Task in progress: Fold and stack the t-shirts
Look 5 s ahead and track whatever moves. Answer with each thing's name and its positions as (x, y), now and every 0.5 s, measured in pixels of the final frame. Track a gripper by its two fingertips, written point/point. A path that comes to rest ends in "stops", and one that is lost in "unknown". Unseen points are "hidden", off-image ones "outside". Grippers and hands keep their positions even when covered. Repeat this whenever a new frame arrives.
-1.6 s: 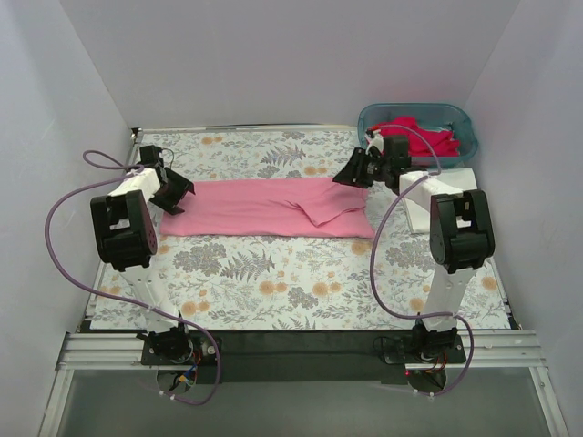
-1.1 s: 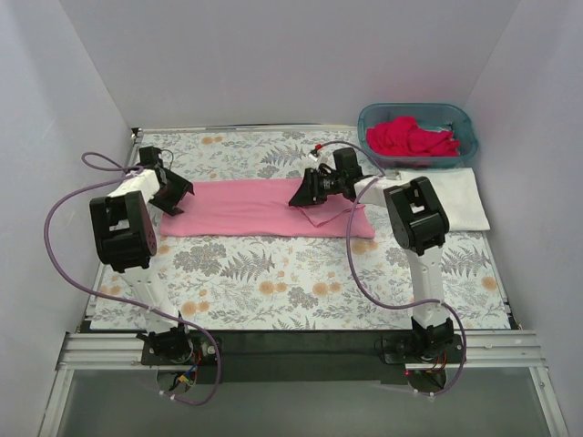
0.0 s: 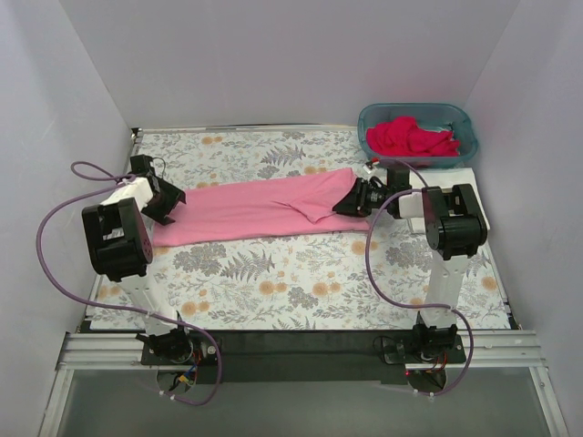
robot's left gripper: (180, 217)/(179, 202) (172, 227)/(172, 210) (167, 249)/(166, 232) (192, 207)/(198, 187) (207, 214)/(216, 196) (274, 206)/(282, 191) (298, 212)/(303, 202) (309, 220)/(314, 211) (311, 215)/(313, 213) (311, 219)/(314, 214) (309, 216)/(309, 216)
robot's right gripper: (333, 208)/(337, 210) (339, 216)/(343, 217) (355, 221)/(361, 223) (337, 205)/(345, 207) (337, 215)/(345, 217) (359, 191)/(366, 194) (352, 189)/(358, 191) (351, 191)/(357, 193) (350, 190)/(355, 192) stops

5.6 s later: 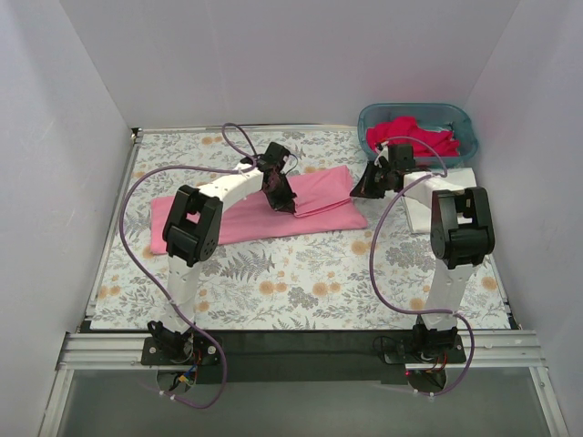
pink t-shirt: (261, 210) (261, 210) (261, 210) (261, 210) (261, 210) (261, 210) (260, 210) (258, 209) (258, 219) (258, 229) (258, 235)
robot's left gripper: (297, 210)/(297, 210) (296, 213)/(296, 213) (291, 221)/(295, 215) (299, 199)/(301, 196) (286, 198)/(286, 197) (270, 195)/(275, 185) (219, 191)/(223, 179) (215, 204)/(218, 193) (221, 245)/(226, 226) (259, 195)/(272, 179) (292, 174)/(301, 168)
robot's right gripper: (352, 193)/(352, 193) (351, 201)/(351, 201) (351, 203)/(352, 203) (336, 178)/(339, 179) (329, 188)/(331, 189) (336, 184)/(341, 186) (328, 215)/(335, 217) (323, 197)/(331, 199) (329, 160)/(339, 162) (346, 195)/(361, 195) (353, 234)/(368, 234)

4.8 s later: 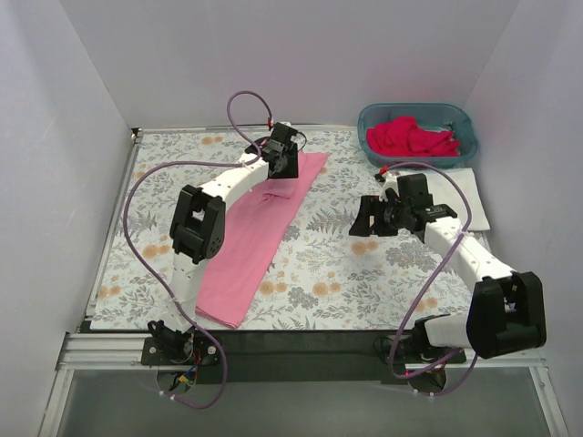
pink t-shirt: (258, 235) (248, 231) (234, 226) (226, 225) (228, 225) (247, 225) (264, 224) (270, 224) (283, 224) (292, 228) (292, 228)
robot's left gripper: (284, 179)/(294, 172) (292, 178)/(300, 172) (239, 166)/(247, 153) (232, 169)/(241, 157) (234, 188)/(241, 179) (275, 182)/(279, 172) (262, 186)/(270, 168) (196, 211)/(206, 187) (211, 247)/(222, 222) (243, 291)/(259, 271) (253, 322)/(265, 308)
robot's right gripper: (352, 230)/(367, 230) (355, 238)/(371, 239) (357, 235)/(374, 235) (357, 233)/(374, 233) (356, 235)/(373, 235) (357, 235)/(373, 234) (323, 240)/(337, 234) (257, 265)/(265, 253) (294, 270)/(303, 256) (316, 265)/(332, 250) (327, 299)/(342, 292)

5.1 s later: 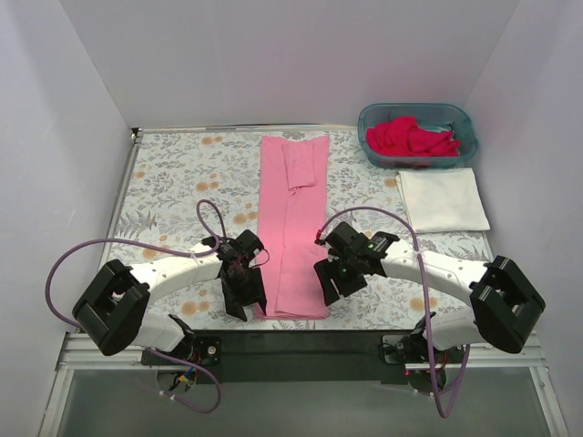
pink t-shirt: (292, 228) (292, 228) (292, 228) (293, 228) (294, 230) (295, 231) (296, 227) (297, 221) (295, 208) (295, 202) (295, 201)
robot's left gripper: (254, 321)/(265, 309) (254, 319)/(263, 309) (256, 317)/(263, 310) (259, 316)/(262, 312) (261, 317)/(261, 317) (259, 320)/(259, 320) (258, 323)/(258, 323) (272, 287)/(272, 287) (267, 242)/(267, 242) (267, 215)/(267, 215) (267, 218)/(267, 218)
robot's right gripper: (327, 302)/(341, 295) (323, 315)/(334, 310) (319, 308)/(329, 303) (324, 311)/(328, 310) (333, 312)/(333, 312) (336, 315)/(336, 315) (339, 321)/(339, 321) (336, 281)/(336, 281) (329, 241)/(329, 241) (330, 217)/(330, 217) (329, 217)/(329, 217)

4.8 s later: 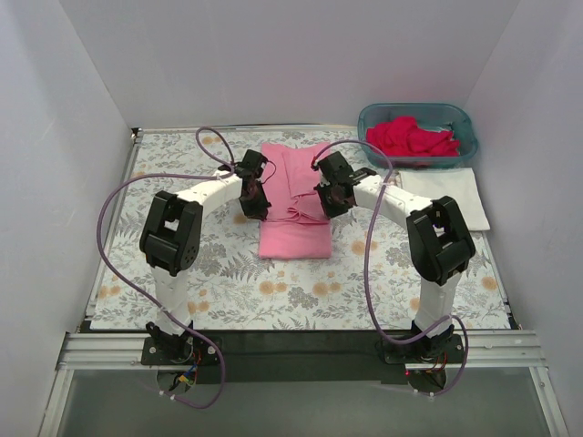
robot's left gripper: (267, 217)/(267, 217) (262, 219)/(269, 210) (277, 221)/(281, 216) (275, 240)/(278, 237) (274, 214)/(278, 208) (273, 253)/(273, 253) (267, 240)/(268, 239) (276, 201)/(276, 199) (256, 208)/(265, 191) (249, 253)/(265, 235) (250, 261)/(265, 246)
robot's right gripper: (329, 215)/(329, 215) (324, 213)/(332, 210) (305, 203)/(312, 201) (304, 200)/(310, 199) (311, 197)/(316, 197) (312, 252)/(315, 252) (318, 229)/(320, 229) (315, 205)/(318, 206) (326, 200)/(335, 201) (314, 253)/(327, 250) (318, 261)/(329, 258)

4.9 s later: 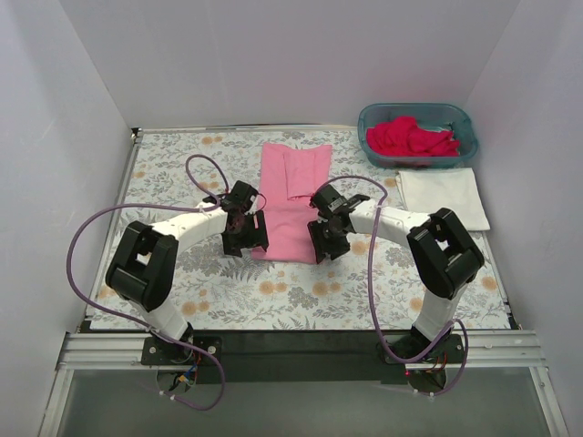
pink t-shirt: (292, 204) (293, 203) (293, 203) (294, 204) (295, 206) (295, 246) (288, 230) (287, 225) (286, 221) (285, 212) (284, 204)
robot's left gripper: (250, 260)/(265, 245) (251, 261)/(265, 248) (253, 263)/(266, 252) (266, 260)/(269, 258) (268, 262)/(268, 262) (267, 298)/(267, 298) (255, 249)/(255, 249) (254, 224)/(254, 224) (257, 211)/(257, 211) (256, 201)/(256, 201) (258, 196)/(259, 195)
robot's right gripper: (318, 260)/(329, 258) (323, 260)/(329, 258) (324, 260)/(327, 259) (324, 260)/(325, 259) (327, 264)/(327, 264) (347, 294)/(347, 294) (332, 241)/(332, 241) (325, 218)/(325, 218) (323, 204)/(323, 204) (321, 197)/(321, 197) (320, 189)/(321, 189)

